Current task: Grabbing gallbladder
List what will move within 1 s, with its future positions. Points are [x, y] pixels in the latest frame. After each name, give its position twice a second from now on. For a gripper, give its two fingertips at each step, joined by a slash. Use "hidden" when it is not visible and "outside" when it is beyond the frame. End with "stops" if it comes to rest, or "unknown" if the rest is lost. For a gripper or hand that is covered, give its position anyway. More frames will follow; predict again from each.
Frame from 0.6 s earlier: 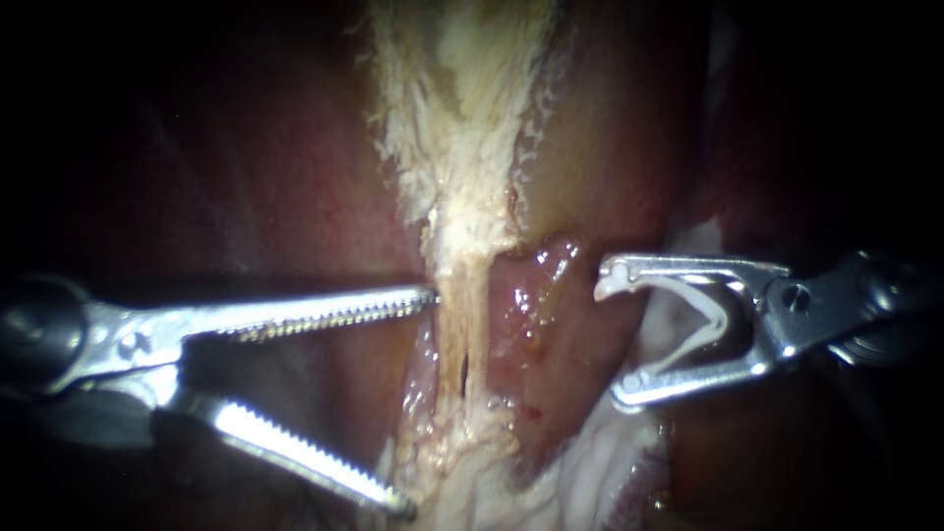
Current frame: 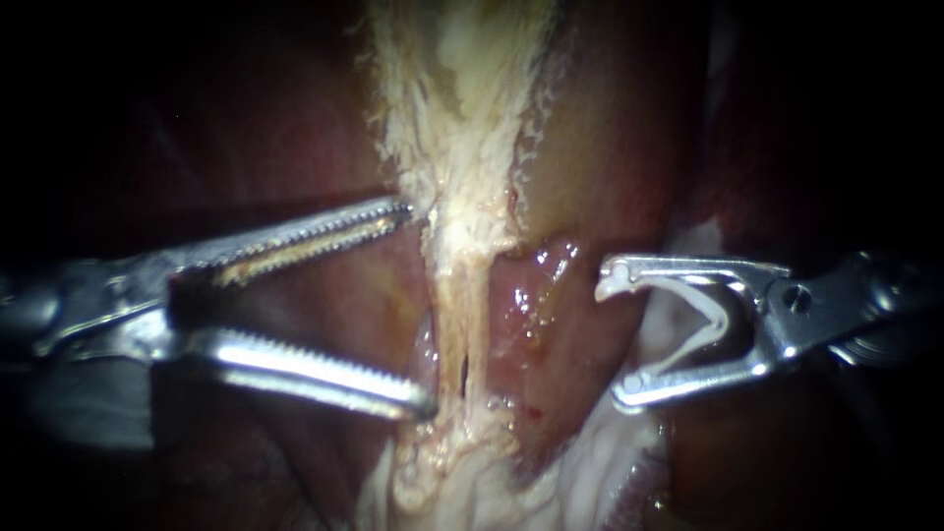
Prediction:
left gripper: [410, 209]/[434, 404] [440, 159]/[494, 310] [426, 170]/[478, 282]

